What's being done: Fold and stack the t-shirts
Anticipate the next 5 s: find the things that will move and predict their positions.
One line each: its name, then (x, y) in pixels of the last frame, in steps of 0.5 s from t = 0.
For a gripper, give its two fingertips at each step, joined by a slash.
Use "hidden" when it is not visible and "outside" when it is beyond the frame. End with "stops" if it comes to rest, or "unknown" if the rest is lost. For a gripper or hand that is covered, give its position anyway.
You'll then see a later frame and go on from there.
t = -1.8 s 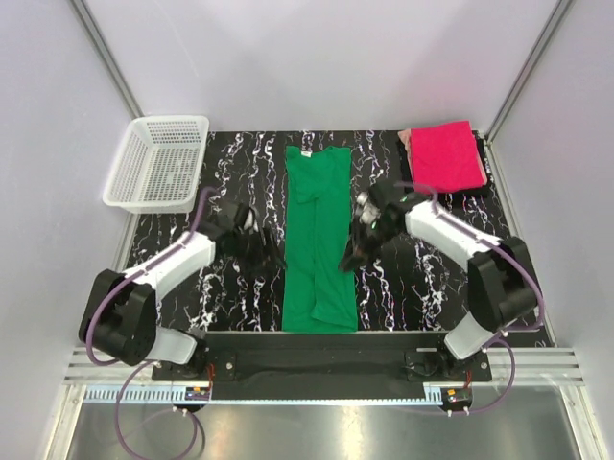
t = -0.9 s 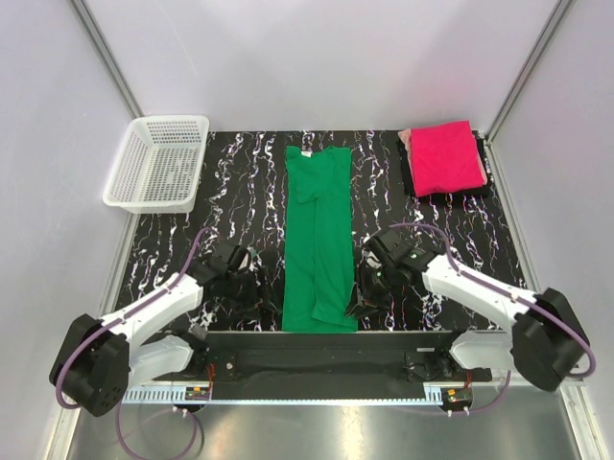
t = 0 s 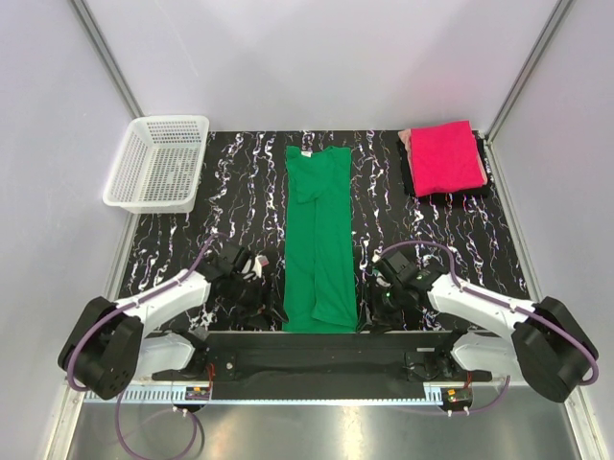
robot's left gripper: (269, 327)/(288, 320) (272, 332)/(290, 324) (275, 334)/(293, 326) (277, 335)/(294, 327) (280, 334)/(297, 326) (286, 332)/(301, 324) (287, 337)/(295, 333) (287, 337)/(295, 333) (286, 335)/(298, 330) (289, 317)/(300, 312) (290, 318)/(298, 314)
robot's right gripper: (357, 330)/(370, 333) (348, 326)/(360, 329) (347, 324)/(359, 327) (346, 323)/(359, 326) (342, 321)/(355, 323) (339, 322)/(350, 324) stops

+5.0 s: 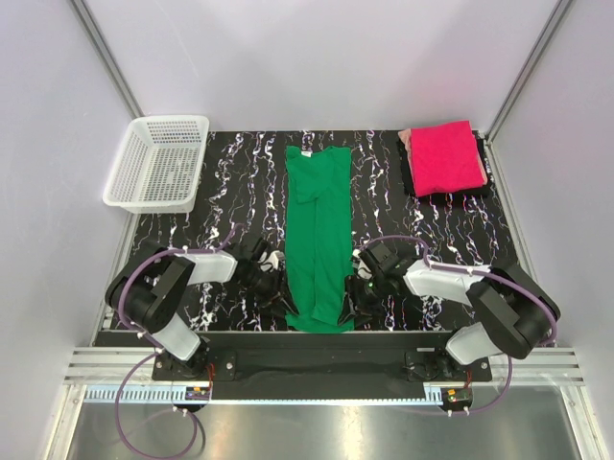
green t-shirt: (319, 241) (319, 241) (319, 241) (319, 241) (319, 241) (319, 241) (319, 238) (319, 231) (319, 222) (319, 212) (319, 206)
robot's left gripper: (290, 318)/(298, 314) (293, 317)/(294, 317) (288, 320)/(301, 313) (283, 314)/(297, 306) (284, 318)/(296, 311) (292, 320)/(295, 319) (294, 319)/(294, 319) (295, 296)/(295, 296) (294, 273)/(294, 273) (300, 248)/(300, 248) (303, 240)/(303, 240)
robot's right gripper: (340, 323)/(350, 325) (346, 324)/(346, 324) (345, 324)/(348, 324) (345, 323)/(348, 324) (345, 323)/(348, 324) (346, 324)/(348, 324) (348, 324)/(348, 324) (345, 307)/(345, 307) (350, 290)/(350, 290) (352, 260)/(352, 260) (352, 251)/(352, 251)

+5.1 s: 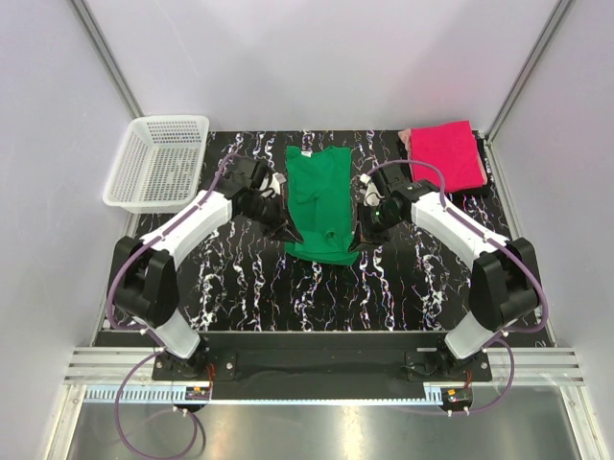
robot's left gripper: (302, 240)/(302, 240) (298, 240)/(298, 240) (301, 236)/(301, 236) (299, 225)/(299, 225) (297, 223)/(297, 223) (296, 220)/(296, 220) (294, 219)/(294, 219) (295, 218)/(295, 218) (293, 218)/(294, 217) (290, 214)/(299, 208) (292, 210)/(300, 204)
robot's right gripper: (352, 251)/(352, 251) (351, 251)/(351, 251) (343, 237)/(343, 237) (344, 233)/(344, 233) (343, 226)/(343, 226) (343, 223)/(343, 223) (342, 222)/(342, 222) (341, 226)/(341, 226) (340, 223)/(341, 223) (340, 217)/(347, 219) (339, 204)/(346, 207)

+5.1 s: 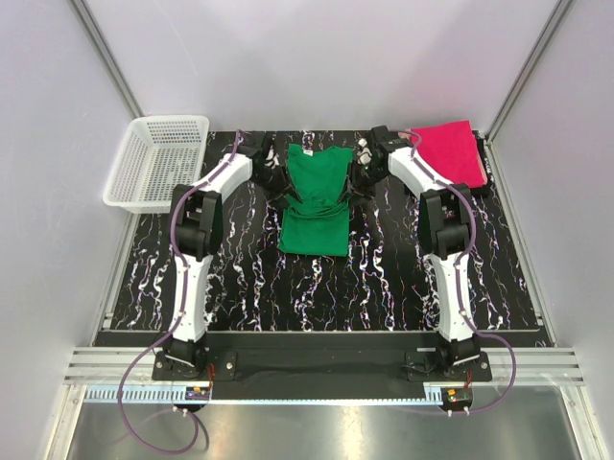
robot's left gripper: (292, 208)/(301, 201) (292, 199)/(300, 193) (291, 201)/(299, 195) (282, 202)/(290, 196) (283, 223)/(292, 217) (281, 227)/(290, 221) (292, 230)/(301, 225) (300, 241)/(309, 237) (299, 244)/(308, 241) stops
robot's right gripper: (340, 203)/(347, 206) (341, 195)/(348, 198) (348, 196)/(355, 199) (357, 199)/(365, 203) (340, 214)/(347, 218) (328, 220)/(335, 223) (327, 224)/(334, 226) (322, 209)/(328, 212) (324, 211)/(330, 213) (327, 196)/(333, 198) (330, 191)/(336, 193)

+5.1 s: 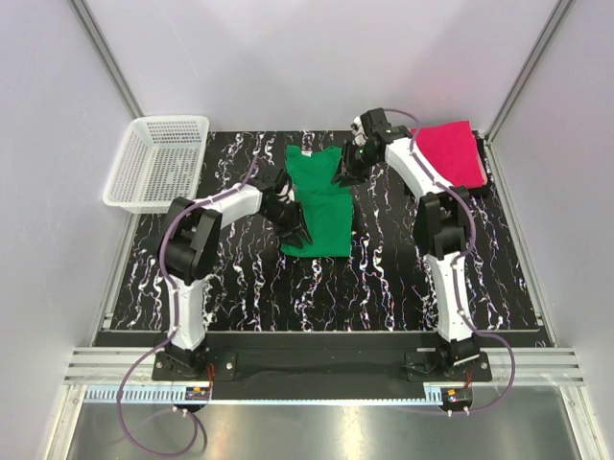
green t-shirt: (319, 203) (319, 203) (319, 203) (319, 203) (319, 203) (319, 203) (319, 203) (317, 205) (314, 211) (309, 219) (304, 228)
robot's left gripper: (304, 246)/(312, 242) (295, 230)/(303, 226) (278, 246)/(287, 242) (280, 248)/(288, 245) (282, 246)/(291, 243) (286, 243)/(294, 240) (288, 241)/(296, 238) (289, 248)/(291, 248) (284, 254)/(284, 254) (278, 267)/(278, 267) (281, 272)/(281, 272)
robot's right gripper: (333, 183)/(340, 186) (344, 178)/(350, 180) (364, 240)/(371, 242) (369, 252)/(377, 254) (369, 253)/(377, 256) (368, 255)/(376, 257) (367, 255)/(374, 257) (366, 254)/(373, 257) (364, 255)/(370, 258) (362, 254)/(369, 257) (358, 240)/(364, 243)

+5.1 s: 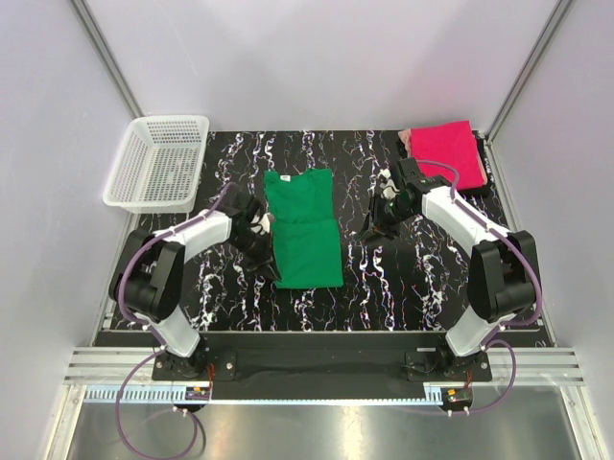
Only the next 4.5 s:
robot's left gripper: (280, 279)/(280, 279) (271, 289)/(280, 287) (263, 255)/(276, 252) (252, 282)/(268, 275) (253, 292)/(270, 285) (259, 293)/(275, 286) (266, 291)/(281, 284) (266, 296)/(281, 289) stops
robot's right gripper: (358, 240)/(364, 243) (358, 240)/(364, 243) (354, 231)/(361, 234) (357, 266)/(365, 269) (356, 284)/(365, 286) (343, 275)/(352, 279) (341, 286)/(351, 291) (339, 288)/(350, 293) (333, 291)/(343, 296) (327, 287)/(337, 293)

